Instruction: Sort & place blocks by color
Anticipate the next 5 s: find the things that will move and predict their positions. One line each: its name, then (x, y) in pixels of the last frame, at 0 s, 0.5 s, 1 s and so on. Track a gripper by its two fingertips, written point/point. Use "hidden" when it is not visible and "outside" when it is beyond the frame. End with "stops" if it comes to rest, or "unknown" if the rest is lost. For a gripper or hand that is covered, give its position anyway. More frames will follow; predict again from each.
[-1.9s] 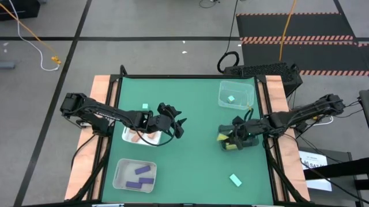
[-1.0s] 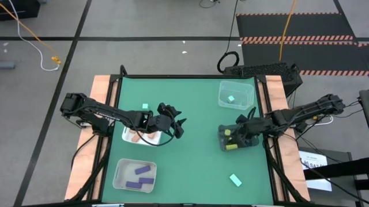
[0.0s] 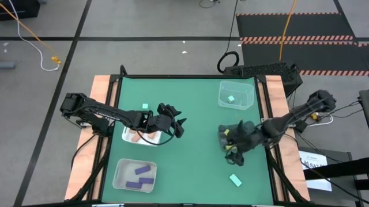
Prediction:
mint rectangular block: (235, 180) (235, 180) hidden hidden hidden hidden (210, 154) (202, 139) (207, 109) hidden hidden
robot's left gripper: (182, 112)/(187, 118) (182, 114)/(186, 121) (182, 121)/(186, 128) (182, 127)/(185, 135) (182, 133)/(185, 142) (180, 134)/(183, 143) (181, 134)/(183, 142) (186, 133)/(189, 142) (187, 129)/(189, 137) (185, 104)/(189, 111) (176, 87)/(181, 93)
robot's right gripper: (226, 158)/(227, 146) (234, 175)/(243, 168) (231, 183)/(241, 177) (229, 182)/(239, 175) (232, 176)/(241, 172) (237, 176)/(240, 174) (214, 161)/(215, 157) (199, 142)/(199, 136) (204, 113)/(206, 109) (221, 93)/(225, 90) (234, 87)/(238, 86)

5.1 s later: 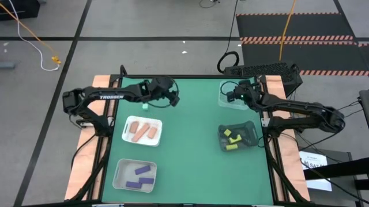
mint cube: (145, 107) (145, 107) hidden hidden hidden hidden (183, 99) (184, 106) (184, 111) stops
robot's left gripper: (173, 87)/(178, 92) (149, 96)/(155, 99) (142, 106)/(149, 108) (145, 106)/(151, 108) (144, 105)/(150, 107) (155, 98)/(159, 99) (183, 90)/(184, 93) (186, 103)/(186, 108) (187, 110)/(187, 115) stops
robot's right gripper: (235, 87)/(239, 85) (235, 85)/(240, 84) (232, 86)/(240, 84) (233, 89)/(241, 86) (232, 89)/(241, 87) (227, 88)/(235, 85) (211, 93)/(216, 86) (202, 111)/(204, 99) (184, 117)/(186, 106) (182, 114)/(183, 109) (182, 112)/(182, 109)

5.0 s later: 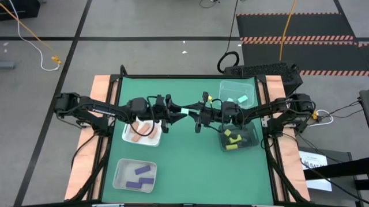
mint cube: (184, 112) (184, 111) (184, 110) (184, 108) (184, 109) (186, 109) (196, 99) (207, 89) (218, 90) (229, 91) (231, 91)
robot's left gripper: (187, 109)/(187, 114) (187, 108)/(187, 112) (187, 108)/(187, 112) (187, 106)/(187, 111) (187, 108)/(187, 112) (187, 105)/(187, 113) (185, 101)/(187, 107) (184, 104)/(186, 111) (182, 105)/(185, 112) (181, 103)/(184, 109) (181, 102)/(184, 109)
robot's right gripper: (182, 112)/(182, 109) (181, 117)/(183, 107) (181, 116)/(183, 107) (181, 118)/(183, 109) (182, 115)/(183, 110) (182, 111)/(183, 107) (200, 90)/(202, 86) (205, 90)/(205, 85) (216, 86)/(218, 83) (228, 91)/(230, 89) (228, 92)/(231, 91)

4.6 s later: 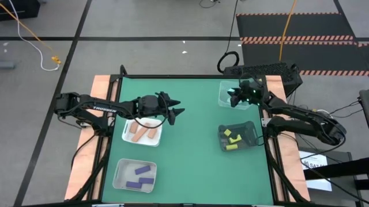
robot's left gripper: (181, 102)/(184, 109) (181, 102)/(184, 109) (181, 102)/(184, 109) (173, 97)/(178, 104) (163, 96)/(168, 102) (154, 99)/(159, 104) (149, 100)/(154, 105) (148, 100)/(154, 105) (148, 96)/(153, 101) (136, 84)/(141, 89) (116, 73)/(121, 75)
robot's right gripper: (227, 91)/(230, 89) (229, 93)/(231, 91) (231, 91)/(235, 89) (230, 89)/(236, 84) (230, 89)/(236, 85) (230, 89)/(236, 84) (230, 89)/(236, 84) (235, 84)/(241, 79) (243, 80)/(249, 75) (255, 76)/(262, 72) (266, 75)/(273, 70)

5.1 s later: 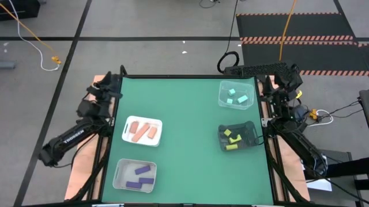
robot's left gripper: (112, 72)/(118, 75) (99, 71)/(105, 73) stops

